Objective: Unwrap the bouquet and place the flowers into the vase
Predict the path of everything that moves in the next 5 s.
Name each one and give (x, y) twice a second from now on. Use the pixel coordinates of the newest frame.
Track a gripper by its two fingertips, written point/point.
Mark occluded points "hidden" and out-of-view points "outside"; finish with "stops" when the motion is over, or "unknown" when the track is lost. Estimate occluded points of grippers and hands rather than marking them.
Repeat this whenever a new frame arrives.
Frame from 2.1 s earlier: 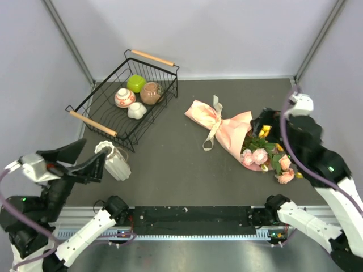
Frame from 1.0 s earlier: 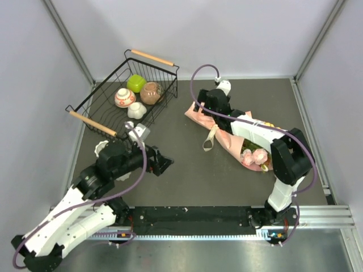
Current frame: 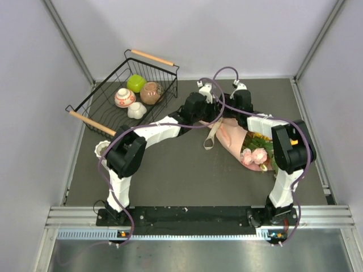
cream ribbon: (216, 124) (216, 123) (215, 123) (215, 124) (214, 126) (214, 128) (214, 130) (215, 128) (216, 124) (216, 122) (209, 119)
robot's left gripper: (218, 113)/(221, 114) (221, 112)/(228, 114) (198, 107)/(202, 107) (202, 112)/(203, 111) (200, 123)/(201, 122) (199, 124)/(201, 124) (199, 125)/(203, 124) (200, 119)/(206, 118) (200, 120)/(207, 119) (208, 121)/(216, 122) (191, 128)/(199, 131)
robot's right gripper: (213, 109)/(223, 111) (217, 107)/(229, 111) (219, 105)/(227, 108) (219, 107)/(223, 108) (209, 107)/(214, 106) (209, 111)/(215, 110) (210, 114)/(215, 114) (212, 111)/(212, 111) (215, 106)/(215, 106) (211, 103)/(211, 103) (196, 100)/(196, 100)

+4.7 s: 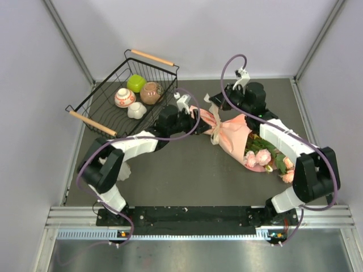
cream ribbon: (216, 120) (206, 118) (197, 118) (195, 123) (192, 129) (191, 136) (191, 143) (192, 152) (192, 156) stops
robot's left gripper: (204, 125)/(211, 126) (182, 128)/(190, 131) (163, 139)/(172, 142) (153, 146)/(162, 149) (147, 151)/(158, 155) (142, 153)/(154, 156) (134, 152)/(147, 156) (139, 150)/(154, 154) (173, 147)/(186, 149) (195, 144)/(205, 145) (198, 144)/(207, 144)
robot's right gripper: (209, 98)/(209, 98) (191, 102)/(191, 102) (174, 120)/(175, 120) (168, 133)/(168, 133) (163, 144)/(163, 144) (159, 150)/(159, 150) (150, 166)/(150, 165) (155, 176)/(160, 174) (201, 114)/(212, 115) (203, 106)/(212, 108) (209, 94)/(219, 98)

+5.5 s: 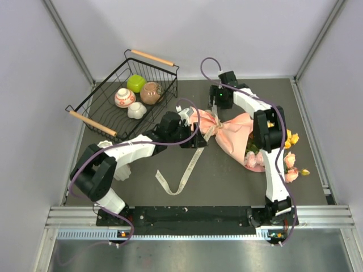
cream ribbon: (192, 156) (192, 157) (193, 155) (198, 147) (201, 138) (206, 135) (211, 132) (211, 136) stops
robot's left gripper: (199, 145)/(208, 145) (198, 143)/(208, 143) (196, 146)/(206, 146) (193, 151)/(203, 151) (191, 162)/(196, 162) (186, 167)/(190, 167) (183, 165)/(191, 166) (219, 131)/(222, 132) (225, 127)/(226, 127) (219, 126)/(220, 126) (218, 127)/(220, 127)
robot's right gripper: (208, 108)/(220, 109) (213, 110)/(217, 110) (217, 106)/(217, 106) (229, 86)/(229, 86) (243, 67)/(243, 67) (276, 33)/(276, 33) (289, 38)/(296, 40) (246, 95)/(258, 99) (231, 122)/(231, 122) (229, 133)/(230, 133) (230, 134)/(230, 134)

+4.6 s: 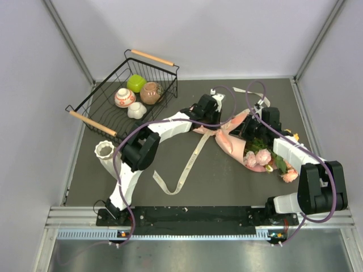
cream ribbon: (211, 136) (211, 136) (211, 136) (211, 136) (211, 136) (210, 136) (209, 132) (208, 126) (185, 122) (145, 132) (132, 162)
robot's left gripper: (218, 126)/(219, 127) (217, 126)/(220, 127) (216, 125)/(219, 127) (217, 125)/(220, 126) (218, 126)/(218, 126) (218, 126)/(218, 126) (216, 131)/(216, 131) (209, 128)/(209, 128) (170, 106)/(170, 106) (95, 98)/(95, 98) (107, 112)/(107, 112)
robot's right gripper: (230, 133)/(230, 133) (230, 135)/(230, 135) (229, 135)/(230, 136) (229, 136)/(229, 136) (229, 136)/(229, 137) (229, 137)/(229, 137) (230, 138)/(230, 138) (229, 137)/(229, 137) (231, 134)/(231, 134) (232, 133)/(232, 133) (230, 125)/(230, 125)

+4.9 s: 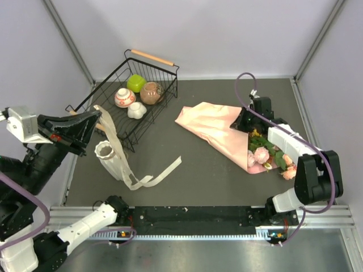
cream ribbon: (130, 160) (146, 175) (155, 182) stops
pink wrapping paper: (225, 134) (225, 134) (225, 134) (225, 134) (225, 134) (225, 134) (225, 134) (224, 133) (223, 134) (219, 138) (214, 146)
robot's left gripper: (100, 109)/(100, 109) (165, 157)/(165, 157) (168, 164)/(169, 164) (161, 152)/(175, 159) (164, 154)/(175, 165) (163, 154)/(172, 168) (163, 159)/(171, 171) (182, 161)/(188, 163) (187, 157)/(192, 159) (169, 147)/(178, 152) (175, 139)/(187, 145)
robot's right gripper: (231, 126)/(231, 126) (233, 120)/(234, 120) (235, 128)/(236, 128) (246, 110)/(256, 116) (241, 105)/(251, 111) (235, 108)/(242, 114) (245, 105)/(255, 113) (240, 108)/(247, 115) (227, 116)/(231, 120) (206, 152)/(214, 150) (207, 157)/(219, 154)

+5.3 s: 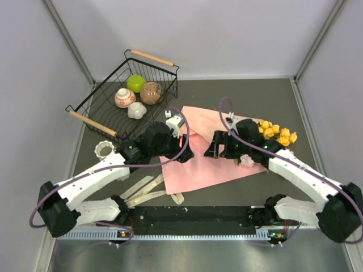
pink wrapping paper: (213, 150) (213, 150) (213, 150) (213, 150) (213, 150) (213, 147) (216, 139) (216, 139) (216, 139) (213, 136) (213, 136)
robot's left gripper: (182, 151)/(193, 155) (187, 160)/(193, 162) (183, 161)/(190, 163) (187, 155)/(197, 158) (178, 157)/(189, 159) (178, 158)/(189, 160) (176, 158)/(188, 161) (174, 157)/(187, 160) (176, 158)/(189, 161) (174, 160)/(186, 162) (172, 159)/(184, 162)
robot's right gripper: (205, 155)/(219, 155) (205, 155)/(211, 155) (213, 105)/(223, 105) (207, 103)/(221, 102) (209, 162)/(216, 161) (208, 128)/(219, 127) (208, 90)/(223, 88) (215, 112)/(228, 113) (204, 122)/(212, 121) (167, 95)/(175, 97) (196, 105)/(205, 113)

